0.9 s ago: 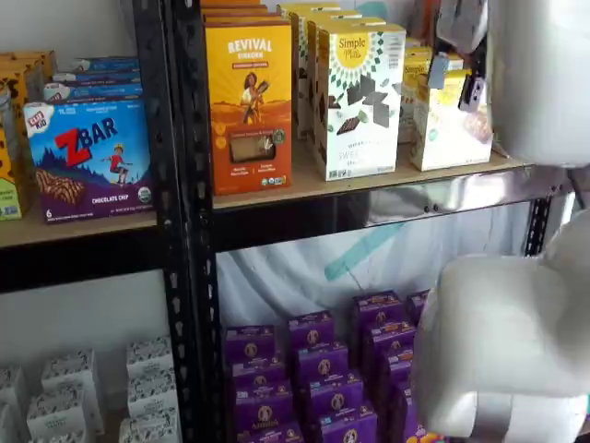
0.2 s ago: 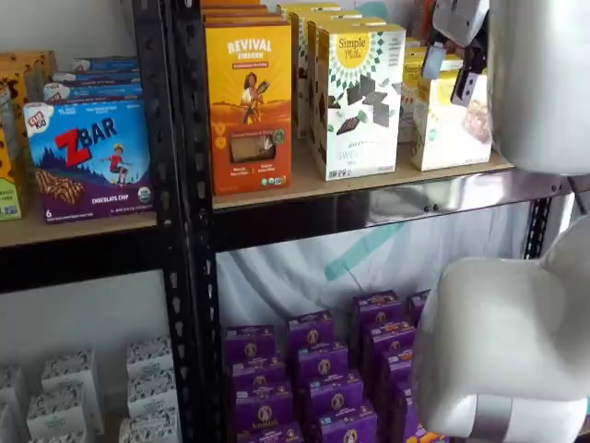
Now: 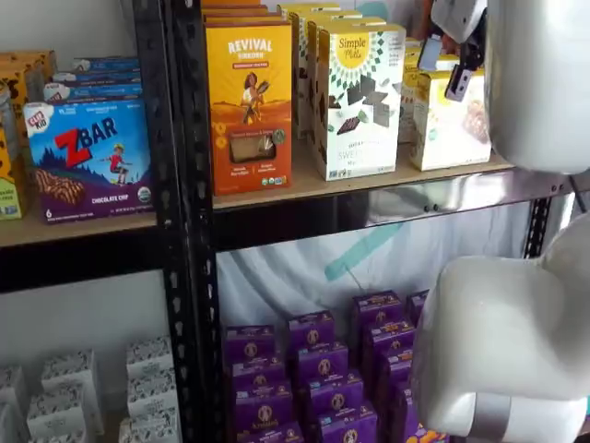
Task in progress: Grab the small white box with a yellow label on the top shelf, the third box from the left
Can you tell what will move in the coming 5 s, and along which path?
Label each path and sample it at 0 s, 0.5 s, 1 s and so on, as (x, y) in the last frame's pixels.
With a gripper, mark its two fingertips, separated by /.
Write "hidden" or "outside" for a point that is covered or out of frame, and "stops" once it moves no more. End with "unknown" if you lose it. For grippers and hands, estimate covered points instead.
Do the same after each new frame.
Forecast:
robot gripper: (426, 68)/(453, 99) (421, 64)/(446, 95) (418, 61)/(442, 90) (421, 63)/(446, 89) (424, 69)/(450, 93) (427, 76)/(451, 100) (429, 82)/(453, 106) (431, 89)/(452, 110) (434, 95)/(449, 113) (436, 100)/(445, 112) (437, 100)/(444, 111)

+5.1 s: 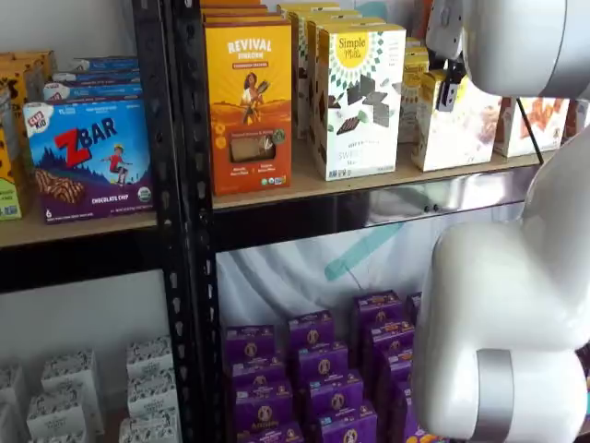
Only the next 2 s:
small white box with yellow label: (456, 120) (457, 119) (464, 120) (469, 127) (475, 135)
robot gripper: (437, 100)/(444, 111) (438, 99)/(445, 110) (443, 99)/(452, 109) (449, 105)/(458, 116) (454, 111)/(465, 123)

